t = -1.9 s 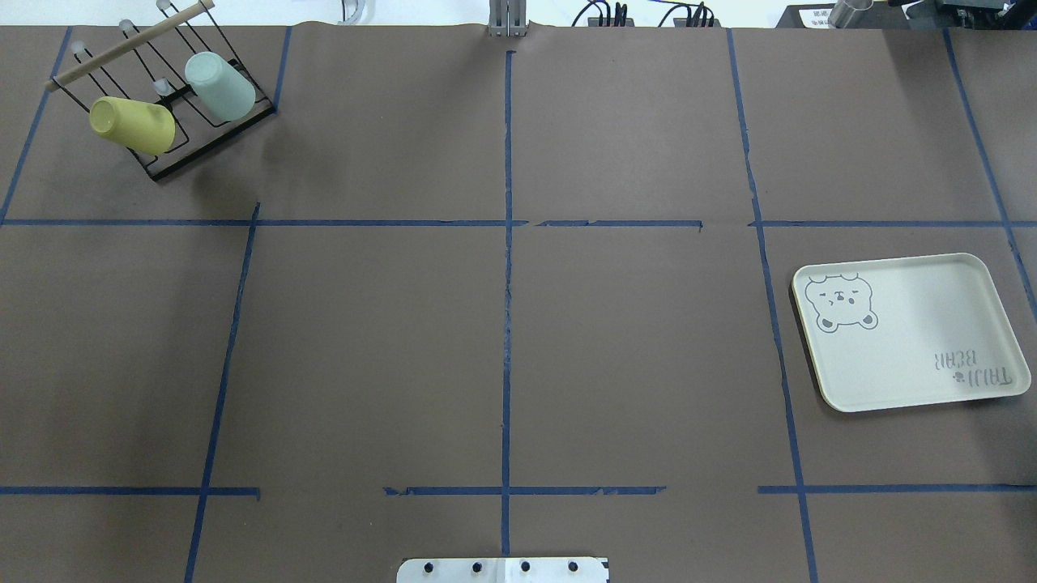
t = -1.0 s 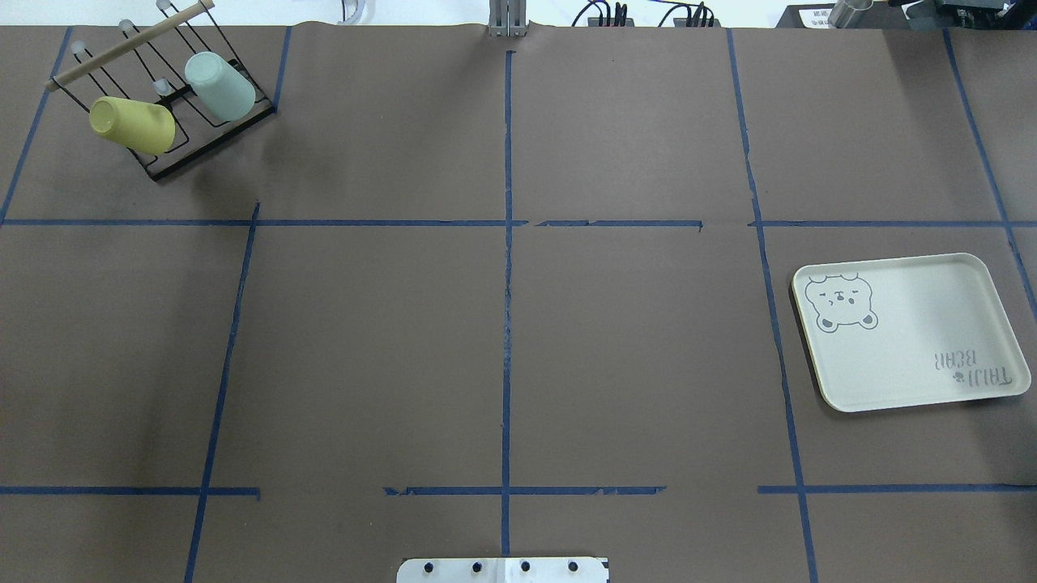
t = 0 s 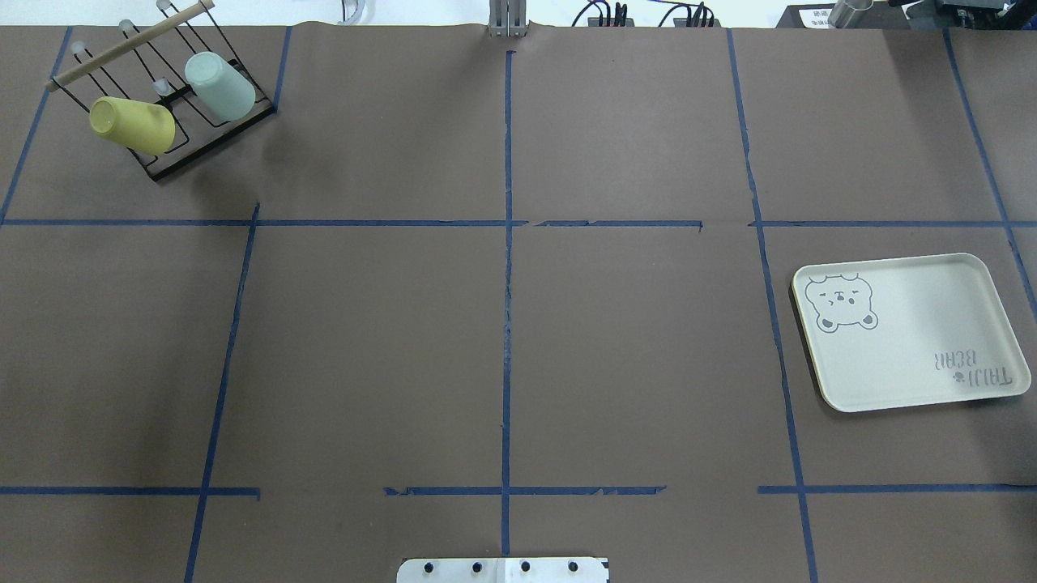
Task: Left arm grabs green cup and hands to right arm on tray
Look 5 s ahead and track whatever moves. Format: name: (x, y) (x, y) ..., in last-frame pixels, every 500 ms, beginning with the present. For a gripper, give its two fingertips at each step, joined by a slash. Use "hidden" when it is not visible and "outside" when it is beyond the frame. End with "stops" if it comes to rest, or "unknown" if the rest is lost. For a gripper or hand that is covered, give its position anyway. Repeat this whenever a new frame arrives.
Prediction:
robot's left gripper: outside outside outside outside outside (78, 103)/(147, 94) (139, 56)/(205, 46) (177, 65)/(238, 53) (179, 78)/(240, 70) stops
robot's right gripper: outside outside outside outside outside outside (1030, 320)/outside (1022, 325)/outside stops

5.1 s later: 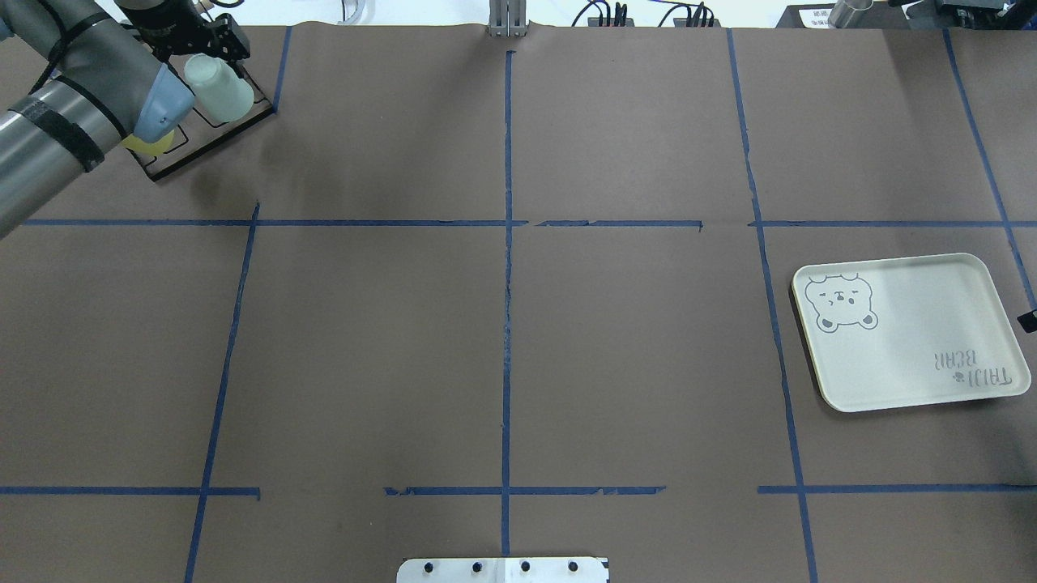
pale green cup: (219, 86) (218, 85) (208, 75) (180, 70) (267, 131) (388, 206) (469, 243) (516, 274) (520, 295) (528, 310) (534, 315)
robot's left gripper: (179, 83)/(240, 77) (189, 83)/(234, 80) (174, 70)/(218, 66) (132, 63)/(185, 57) (230, 136)/(281, 117) (393, 246)/(435, 213) (469, 294)/(498, 251) (478, 286)/(483, 232) (492, 321)/(488, 266) (507, 343)/(502, 288) (514, 345)/(509, 290)
robot's right gripper: (1020, 326)/outside (1020, 326)/outside (1020, 327)/outside (950, 289)/(1001, 276) (772, 264)/(826, 259) (656, 241)/(702, 263) (608, 226)/(634, 276) (592, 228)/(611, 282) (577, 217)/(595, 274) (565, 225)/(584, 281) (551, 251)/(572, 303)

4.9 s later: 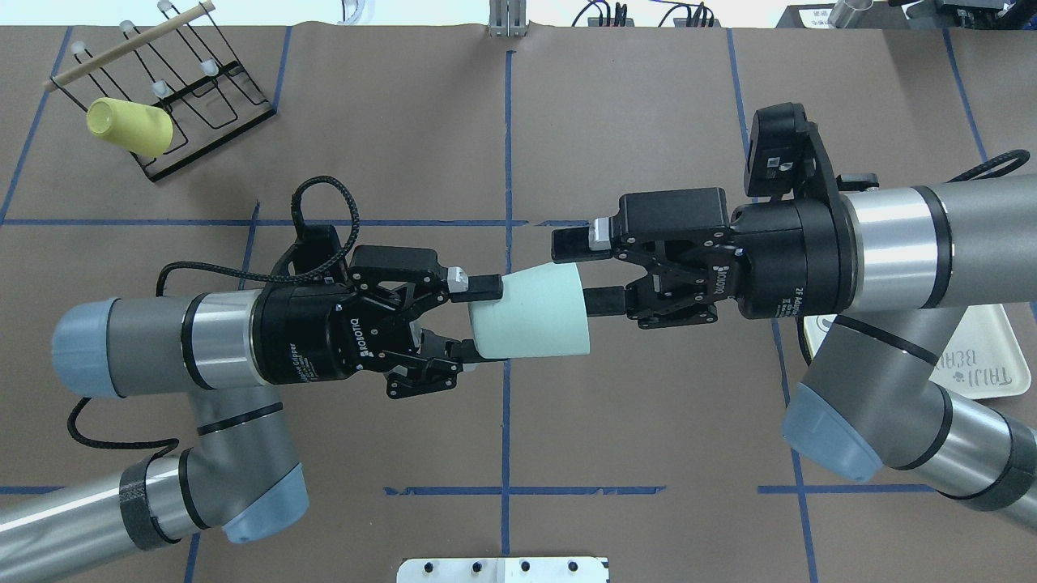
pale green cup: (531, 313) (544, 323) (540, 317) (538, 312) (584, 263) (689, 208) (813, 206) (921, 249) (950, 293) (947, 313) (934, 314)
robot's left gripper: (512, 344)/(507, 289) (523, 353)/(518, 298) (522, 350)/(516, 294) (511, 348)/(500, 268) (492, 331)/(482, 254) (472, 289)/(471, 215) (449, 273)/(470, 217) (431, 267)/(460, 219) (421, 267)/(456, 221) stops
robot's right gripper: (553, 247)/(574, 301) (541, 264)/(558, 302) (538, 287)/(543, 297) (540, 290)/(541, 292) (567, 237)/(568, 239) (700, 177)/(701, 179) (797, 182)/(798, 183) (905, 237)/(908, 238) (934, 292)/(936, 292) (917, 312)/(919, 312) (904, 314)/(908, 313)

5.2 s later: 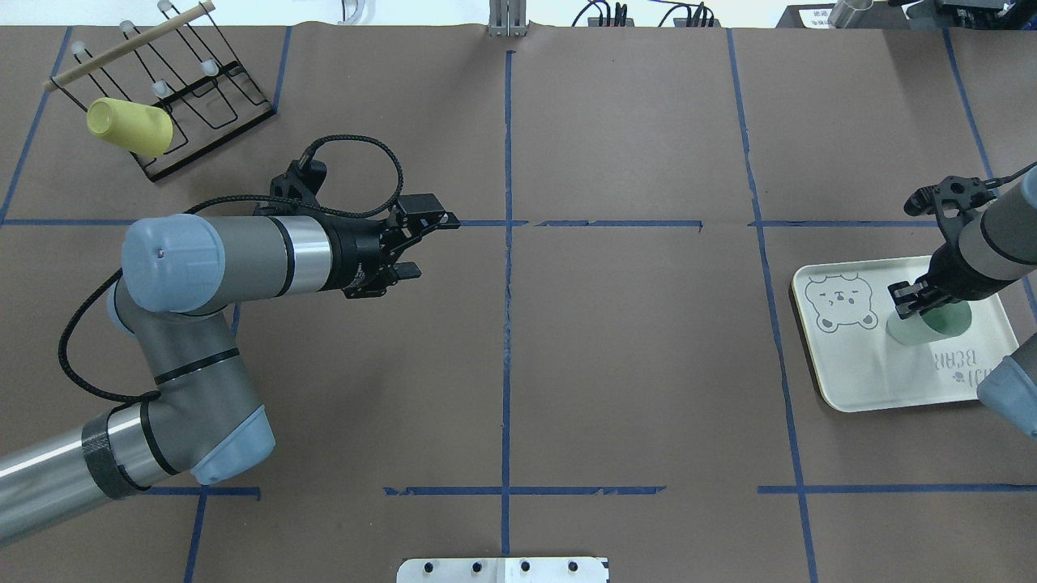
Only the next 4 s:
robot's left gripper: (420, 268)/(455, 223) (402, 242)/(440, 198) (301, 243)/(361, 225) (117, 257)/(188, 268) outside outside outside outside outside
robot's right gripper: (898, 313)/(908, 311) (909, 289)/(962, 280) (980, 257)/outside (1000, 264)/outside (1022, 261)/outside outside outside outside outside

